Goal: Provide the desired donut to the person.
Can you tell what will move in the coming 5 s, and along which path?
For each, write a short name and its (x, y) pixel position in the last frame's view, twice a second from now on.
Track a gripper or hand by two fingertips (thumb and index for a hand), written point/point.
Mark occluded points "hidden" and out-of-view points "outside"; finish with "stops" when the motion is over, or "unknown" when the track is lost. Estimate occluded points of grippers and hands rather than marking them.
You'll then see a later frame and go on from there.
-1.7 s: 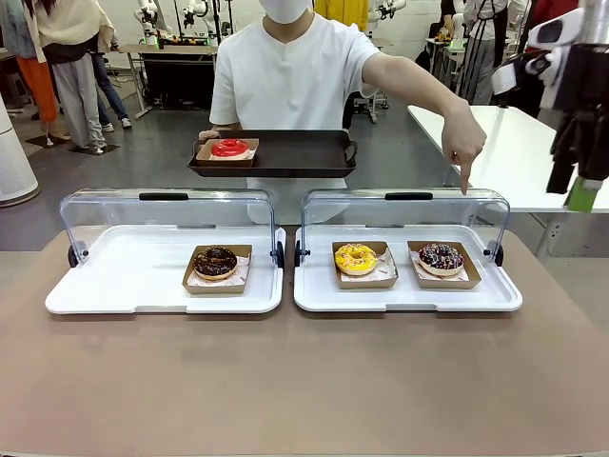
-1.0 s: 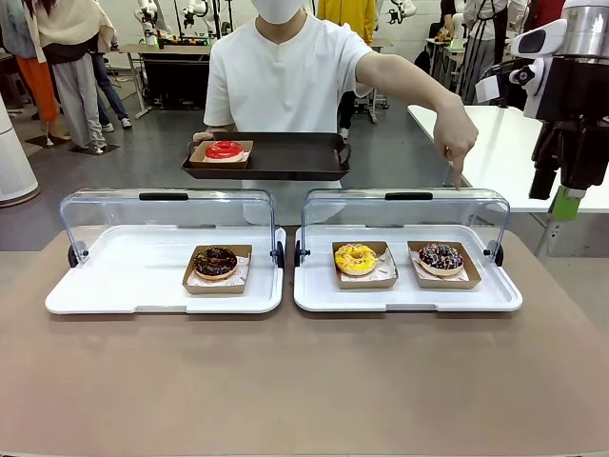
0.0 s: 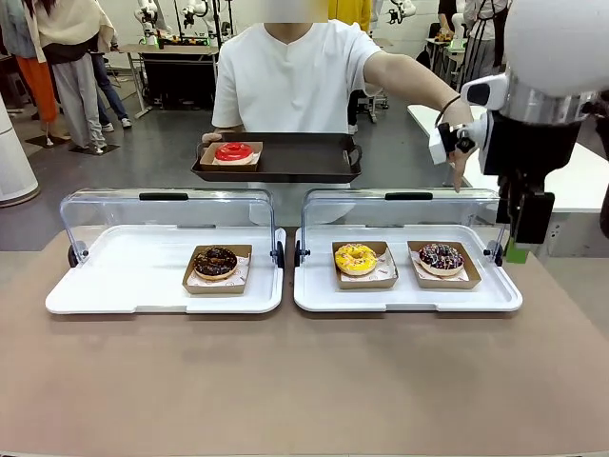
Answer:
robot's right gripper: (506, 222)/(514, 257) (507, 231)/(514, 268) (496, 241)/(500, 278) (474, 252)/(477, 292) (470, 266)/(475, 303) (469, 265)/(474, 302) (464, 267)/(473, 304) (465, 271)/(473, 308) (462, 266)/(470, 297) stops

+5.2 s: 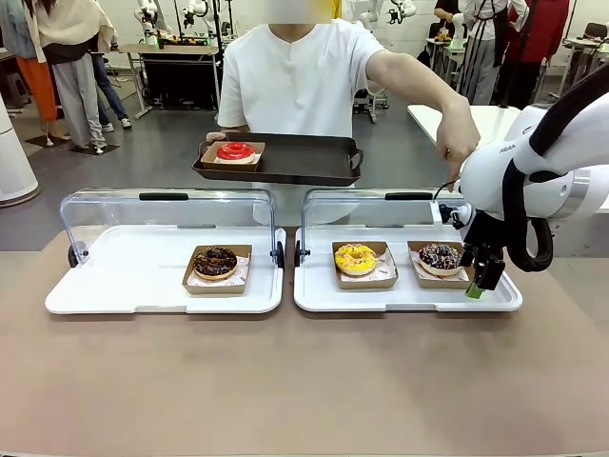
chocolate sprinkle donut in paper box: (443, 264) (443, 264) (443, 264) (443, 264) (442, 264) (442, 263) (446, 262) (466, 244) (494, 200) (490, 187) (491, 189)
red glazed donut in paper box: (233, 156) (232, 156) (232, 157) (234, 157) (235, 157) (237, 155) (239, 153) (239, 151) (237, 152) (231, 165) (226, 185)
black serving tray: (277, 160) (276, 160) (276, 161) (278, 161) (279, 160) (282, 158) (285, 157) (285, 155) (285, 155) (285, 167) (286, 184)
human hand on the left: (225, 136)/(210, 149) (224, 137)/(209, 149) (224, 137)/(209, 150) (225, 138)/(210, 150) (226, 138)/(211, 150) (226, 136)/(212, 148) (226, 133)/(212, 146) (226, 132)/(212, 144) (226, 134)/(208, 145) (219, 145)/(198, 157) (209, 164)/(189, 175)
human hand on the right: (442, 158)/(450, 191) (442, 157)/(449, 190) (443, 154)/(447, 185) (404, 146)/(401, 176) (370, 139)/(364, 168) (359, 140)/(361, 167) (353, 139)/(360, 164) (354, 137)/(361, 162) (358, 138)/(364, 163) (366, 149)/(374, 176) (370, 165)/(383, 191)
robot's right gripper: (464, 268)/(471, 297) (465, 267)/(471, 294) (464, 272)/(471, 298) (462, 289)/(464, 296) (463, 292)/(463, 294) (462, 290)/(462, 291) (460, 280)/(460, 280) (491, 275)/(491, 276) (529, 210)/(529, 210) (526, 203)/(527, 203) (527, 203)/(527, 204)

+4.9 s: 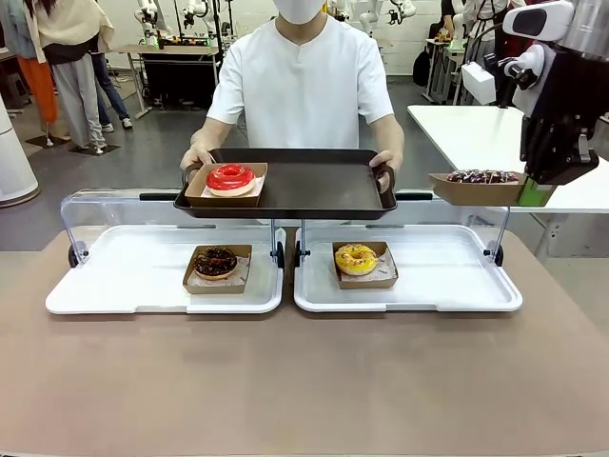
chocolate sprinkle donut in paper box: (491, 189) (491, 189) (491, 188) (488, 184) (462, 142) (422, 106) (381, 117) (341, 129) (335, 148) (331, 164) (328, 173)
robot's right gripper: (527, 203)/(527, 204) (527, 203)/(527, 204) (527, 204)/(527, 204) (527, 204)/(527, 204) (507, 155)/(507, 156) (432, 107)/(432, 108) (381, 112)/(381, 112) (362, 140)/(362, 141) (355, 162)/(355, 163) (349, 178)/(349, 179) (346, 187)/(346, 192)

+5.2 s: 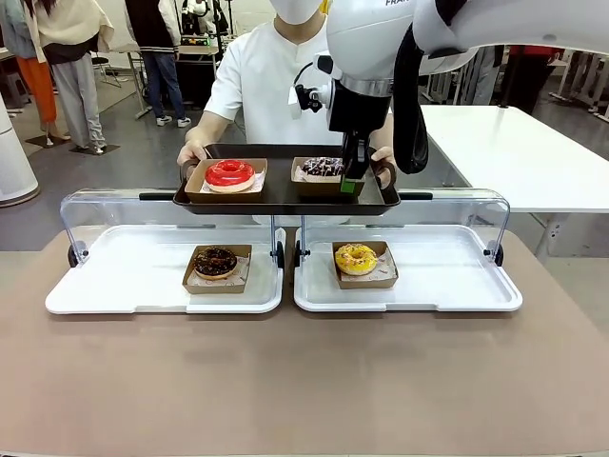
chocolate sprinkle donut in paper box: (327, 176) (326, 177) (325, 177) (333, 169) (346, 157) (357, 147) hidden hidden hidden (506, 145) (509, 148)
red glazed donut in paper box: (226, 180) (225, 180) (224, 181) (235, 174) (255, 161) (286, 150) (364, 141) (431, 140) (480, 151) (530, 162) (541, 167)
black serving tray: (286, 180) (285, 180) (284, 180) (294, 173) (310, 162) (334, 152) (389, 143) (436, 141) (471, 148) (507, 156) (516, 160)
human hand on the left: (206, 159)/(187, 170) (204, 160)/(185, 171) (202, 161)/(184, 171) (210, 155)/(194, 168) (223, 146)/(211, 163) (249, 139)/(242, 158) (325, 138)/(328, 152) (395, 143)/(402, 155) (456, 159)/(458, 170) (518, 174)/(513, 185) (532, 179)/(530, 190)
human hand on the right: (372, 158)/(384, 186) (371, 158)/(382, 185) (370, 159)/(380, 185) (372, 153)/(385, 177) (377, 142)/(393, 164) (382, 133)/(400, 153) outside outside outside (475, 135)/(466, 144) (478, 139)/(468, 146)
robot's right gripper: (345, 184)/(346, 195) (344, 177)/(346, 196) (344, 169)/(347, 196) (359, 164)/(374, 190) (423, 176)/(457, 207) (441, 195)/(470, 228) (435, 191)/(467, 224) (436, 191)/(467, 224) (454, 170)/(479, 205) (546, 186)/(567, 224) (578, 199)/outside

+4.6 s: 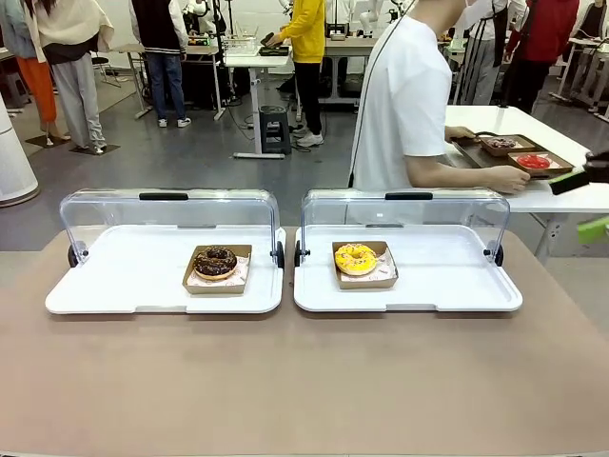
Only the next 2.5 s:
human hand on the left: (530, 177)/(524, 188) (532, 180)/(532, 190) (535, 183)/(540, 193) stops
robot's right gripper: (554, 193)/(578, 235) (578, 196)/outside (573, 186)/(601, 220) (563, 185)/(584, 217) (570, 189)/(595, 222) (569, 189)/(595, 222)

